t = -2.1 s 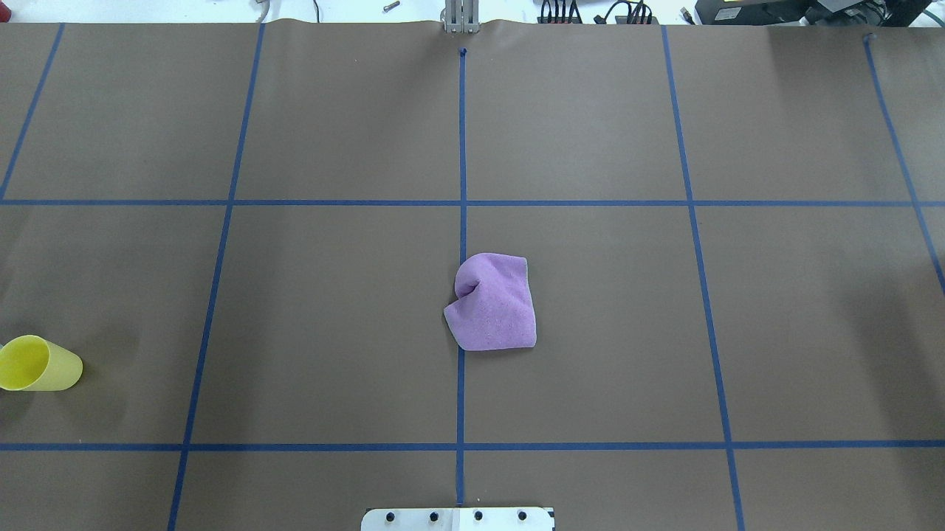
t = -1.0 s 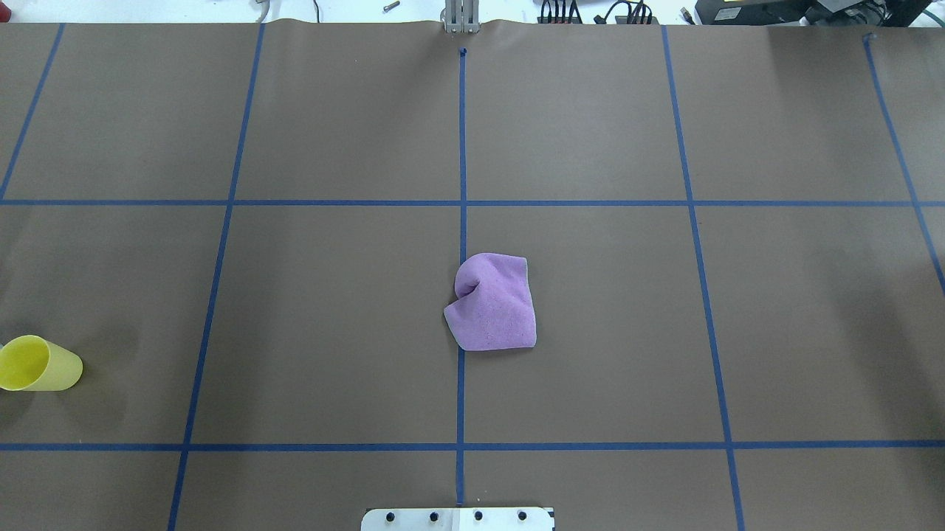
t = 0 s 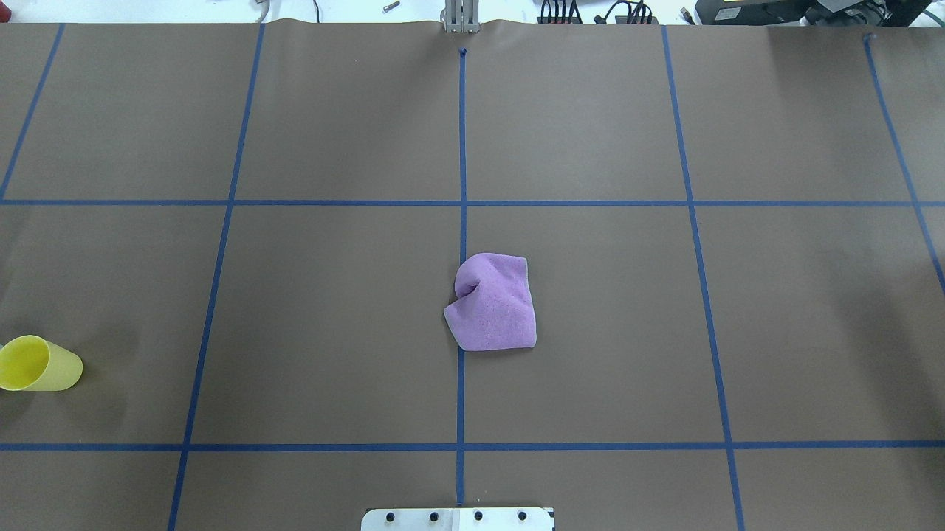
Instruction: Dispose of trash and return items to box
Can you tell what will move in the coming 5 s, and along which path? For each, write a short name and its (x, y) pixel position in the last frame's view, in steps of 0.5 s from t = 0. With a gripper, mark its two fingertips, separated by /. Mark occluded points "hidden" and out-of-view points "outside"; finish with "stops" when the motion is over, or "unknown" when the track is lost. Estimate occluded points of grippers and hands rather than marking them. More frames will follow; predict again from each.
left gripper: outside outside outside outside outside (14, 330)/(0, 330) (16, 345)/(1, 345) (17, 349)/(1, 349) (17, 352)/(2, 352) outside outside

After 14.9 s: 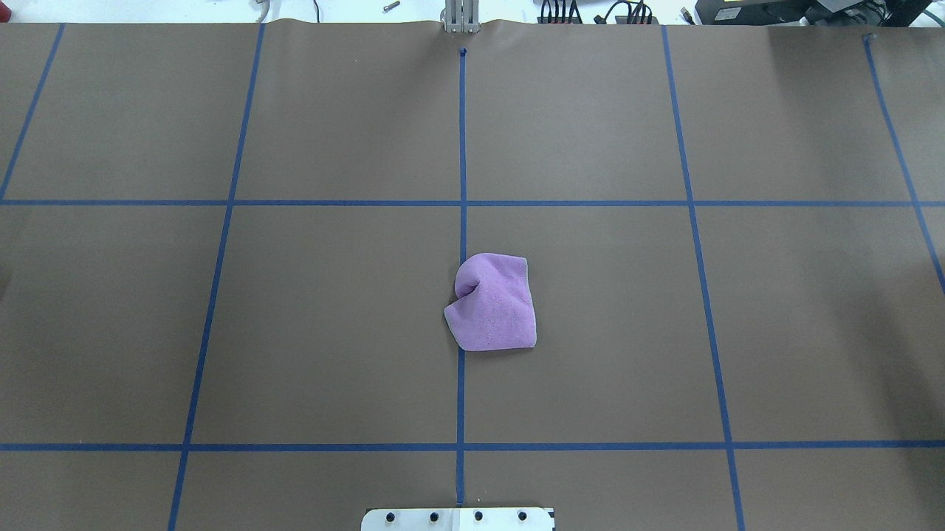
right gripper: outside outside outside outside outside (778, 193)/(839, 199) (641, 224)/(700, 229) (481, 281)/(539, 284) (450, 302)/(513, 304) (450, 301)/(507, 303) (466, 296)/(486, 297)

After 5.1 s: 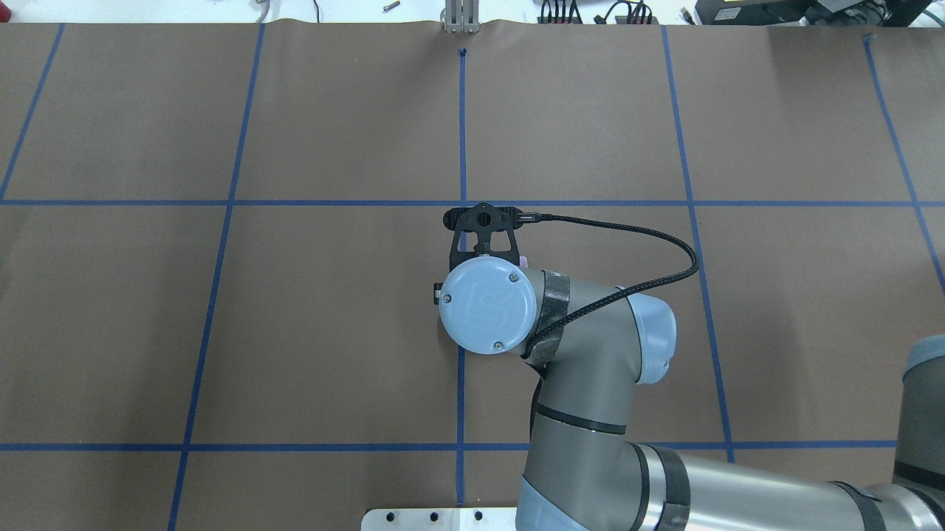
purple cloth: (490, 302) (495, 276) (577, 236) (671, 198) (869, 160) hidden hidden hidden hidden hidden hidden
right gripper: (468, 295)/(483, 296) (483, 266)/(498, 267) (562, 213)/(577, 215) (677, 167)/(690, 170) (910, 130)/(918, 134) outside outside outside outside outside outside

